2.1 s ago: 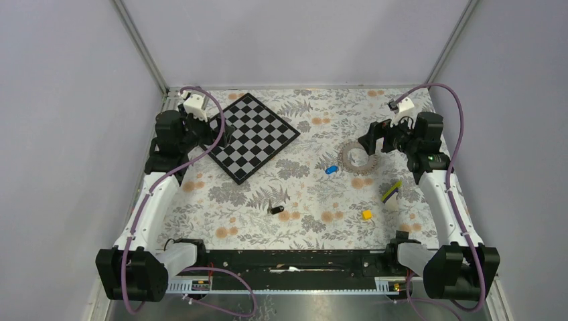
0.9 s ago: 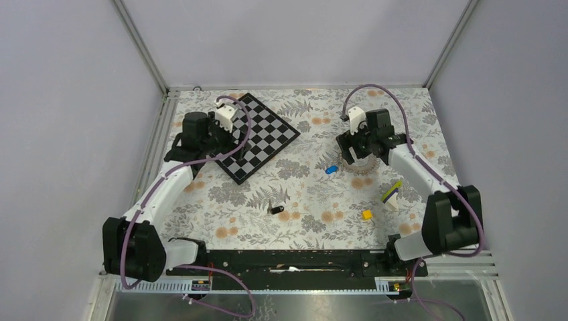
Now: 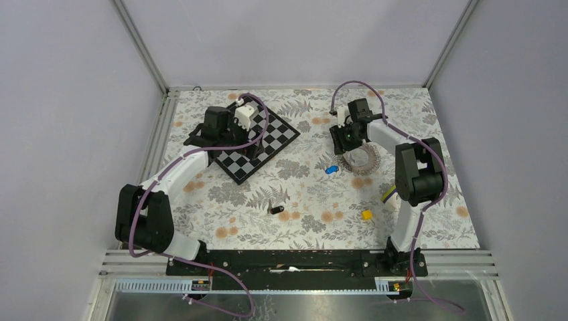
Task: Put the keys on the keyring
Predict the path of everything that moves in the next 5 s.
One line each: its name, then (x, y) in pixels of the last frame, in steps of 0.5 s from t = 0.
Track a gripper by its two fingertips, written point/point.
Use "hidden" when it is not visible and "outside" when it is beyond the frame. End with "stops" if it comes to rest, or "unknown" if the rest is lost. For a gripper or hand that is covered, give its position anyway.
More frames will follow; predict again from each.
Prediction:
robot's right gripper: (336, 154)/(344, 150) (337, 153)/(344, 151) (338, 152)/(342, 150) (339, 151)/(342, 150) (340, 150)/(342, 149) (358, 132)/(362, 130) (354, 139)/(358, 138) (345, 142)/(350, 139) (338, 146)/(344, 142) (338, 153)/(343, 149) (335, 152)/(339, 149)

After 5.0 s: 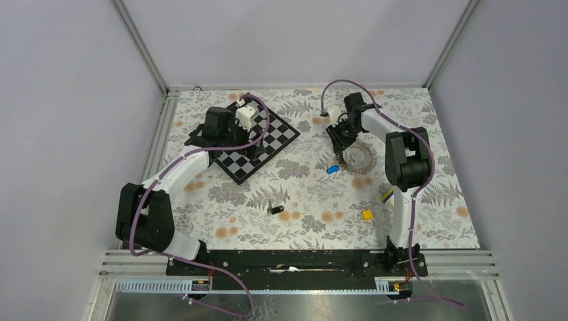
large metal keyring disc: (355, 157) (358, 159) (359, 160) (359, 160) (359, 160) (358, 160) (358, 159) (356, 158) (352, 157) (328, 143) (320, 143)
key with blue tag: (332, 169) (333, 170) (334, 170) (334, 170) (334, 170) (334, 170) (335, 170) (335, 170) (334, 169) (325, 156) (321, 157)
robot's left gripper: (247, 138)/(265, 150) (248, 138)/(265, 151) (248, 138)/(266, 151) (248, 138)/(266, 151) (248, 138)/(266, 151) (248, 138)/(266, 151) (248, 139)/(266, 151) (248, 139)/(266, 151) (253, 142)/(269, 155) (283, 112)/(294, 130) (299, 109)/(304, 122)
robot's right gripper: (335, 152)/(339, 149) (335, 158)/(340, 153) (336, 163)/(343, 158) (339, 165)/(343, 160) (336, 166)/(340, 161) (336, 163)/(339, 160) (336, 163)/(339, 159) (338, 159)/(339, 159) (337, 154)/(337, 154) (323, 121)/(323, 121) (317, 126)/(317, 126)

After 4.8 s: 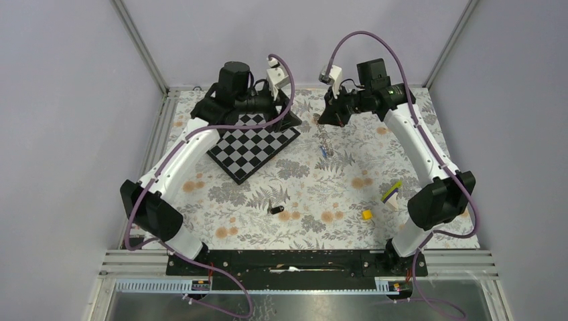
large metal keyring disc: (324, 140) (315, 147) (315, 151) (313, 155) (311, 159) (311, 162) (310, 165) stops
key with blue tag: (324, 153) (318, 163) (317, 166) (317, 170) (316, 174) hidden hidden hidden (308, 178) stops
robot's left gripper: (293, 104)/(302, 121) (304, 115)/(306, 127) (312, 134)/(311, 143) (311, 140)/(311, 141) (309, 142)/(309, 142) (307, 146)/(307, 146) (309, 146)/(309, 146) (311, 149)/(311, 149) (311, 151)/(311, 151) (306, 146)/(306, 146) (306, 150)/(306, 150)
robot's right gripper: (318, 121)/(318, 121) (315, 131)/(315, 131) (313, 138)/(313, 138) (313, 141)/(313, 141) (316, 142)/(317, 138) (314, 141)/(317, 133) (310, 152)/(312, 144) (311, 151)/(312, 148) (312, 149)/(312, 149) (310, 152)/(311, 148) (309, 154)/(310, 147)

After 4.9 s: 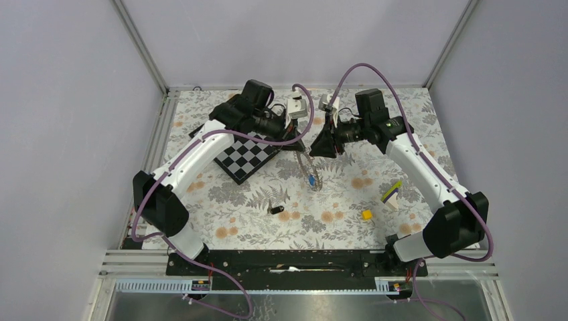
large metal keyring disc: (308, 168) (306, 164) (307, 169) (304, 167) (298, 156) (299, 150) (300, 150) (298, 155) (295, 162) (296, 165) (298, 166)
key with blue tag: (311, 180) (307, 180) (304, 181) (300, 177) hidden hidden hidden hidden hidden hidden hidden
robot's left gripper: (305, 150)/(305, 150) (307, 152)/(307, 152) (307, 153)/(307, 153) (300, 134)/(301, 143) (298, 126)/(298, 132) (298, 130)/(298, 131) (298, 135)/(298, 135) (302, 144)/(302, 144) (304, 150)/(304, 150) stops
robot's right gripper: (309, 154)/(311, 147) (309, 152)/(309, 150) (308, 151)/(308, 151) (306, 143)/(306, 143) (300, 129)/(300, 129) (298, 129)/(298, 129) (300, 133)/(300, 133) (304, 142)/(306, 137) (307, 153)/(308, 147) (306, 152)/(307, 146) (304, 153)/(305, 150)

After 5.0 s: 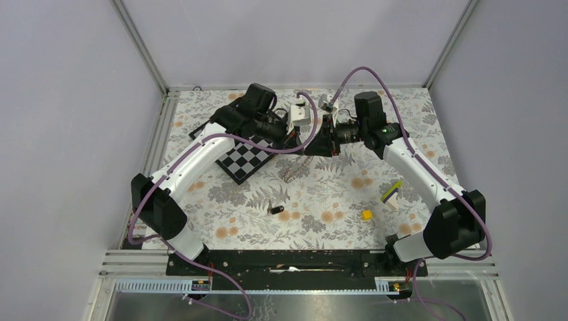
key with blue tag: hidden (288, 175) (292, 174) (293, 173) (291, 171) (293, 171) (301, 178) (302, 181) (297, 178) (291, 175) (298, 175)
robot's left gripper: (305, 153)/(305, 153) (302, 147)/(302, 154) (301, 138)/(300, 146) (303, 143)/(303, 144) (301, 146)/(301, 146) (302, 144)/(302, 144) (301, 151)/(301, 151) (302, 151)/(302, 151) (302, 151)/(302, 151) (300, 144)/(300, 152) (298, 140)/(298, 148)
robot's right gripper: (304, 153)/(305, 151) (304, 152)/(304, 152) (303, 145)/(303, 145) (303, 142)/(303, 142) (304, 143)/(304, 142) (306, 148)/(308, 141) (306, 151)/(307, 142) (304, 149)/(305, 143) (303, 150)/(303, 147) (302, 146)/(302, 146) (300, 141)/(300, 141)

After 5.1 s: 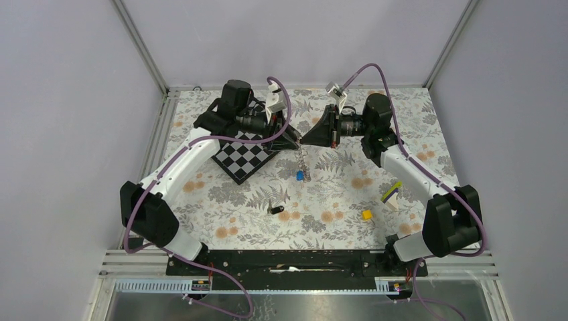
key with blue tag: (300, 176) (298, 175) (302, 177) (297, 176) (302, 177) (296, 176) (292, 170) (296, 173) (297, 176) (294, 171) (290, 167)
robot's right gripper: (300, 140)/(300, 140) (300, 140)/(300, 140) (301, 142)/(301, 142) (301, 143)/(301, 143) (302, 143)/(302, 143) (302, 144)/(302, 144) (308, 145)/(309, 138) (309, 149)/(310, 139) (305, 150)/(305, 143) (304, 149)/(304, 148) (304, 143)/(304, 143)

